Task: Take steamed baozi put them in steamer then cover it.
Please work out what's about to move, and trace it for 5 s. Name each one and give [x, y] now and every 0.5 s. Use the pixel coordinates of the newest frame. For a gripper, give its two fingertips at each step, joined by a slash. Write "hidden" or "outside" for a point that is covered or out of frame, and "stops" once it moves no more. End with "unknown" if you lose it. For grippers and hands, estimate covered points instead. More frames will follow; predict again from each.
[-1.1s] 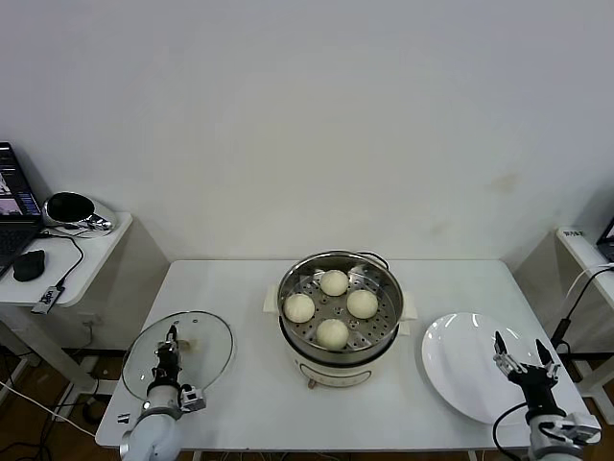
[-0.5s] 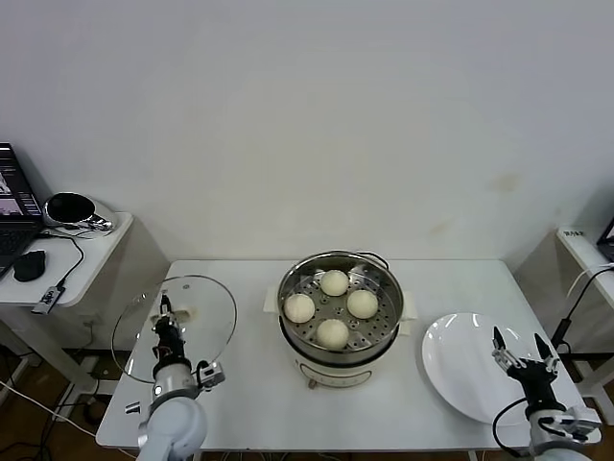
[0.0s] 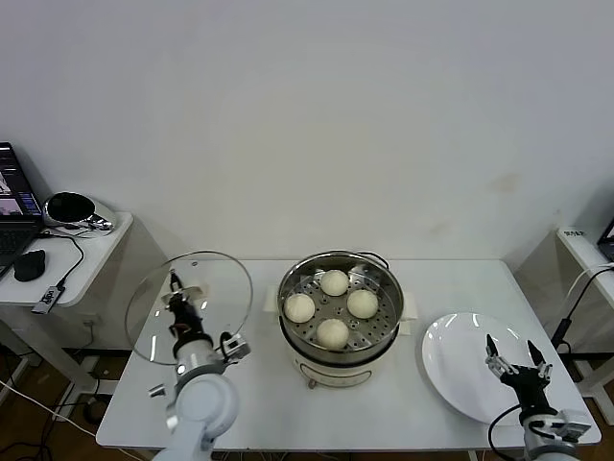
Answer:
glass lid with cream handle: [189, 307] [263, 282] [318, 287] [341, 294] [340, 298] stops
robot's left gripper: [175, 272]/[177, 274] [249, 246]/[251, 249] [323, 245]/[324, 247] [340, 254]/[341, 256] [340, 263]/[340, 265] [337, 263]/[337, 266] [342, 263]/[342, 270] [345, 255]/[346, 280] [336, 258]/[340, 287] [285, 253]/[298, 281] [197, 298]/[233, 317]
robot's right gripper: [528, 339]/[490, 332] [517, 346]/[480, 339] [512, 345]/[476, 337] [510, 343]/[474, 335] [506, 342]/[471, 335] [505, 343]/[469, 336] [504, 343]/[468, 336] [506, 344]/[470, 336] [506, 344]/[470, 337] [500, 345]/[463, 339] [478, 354]/[441, 350]

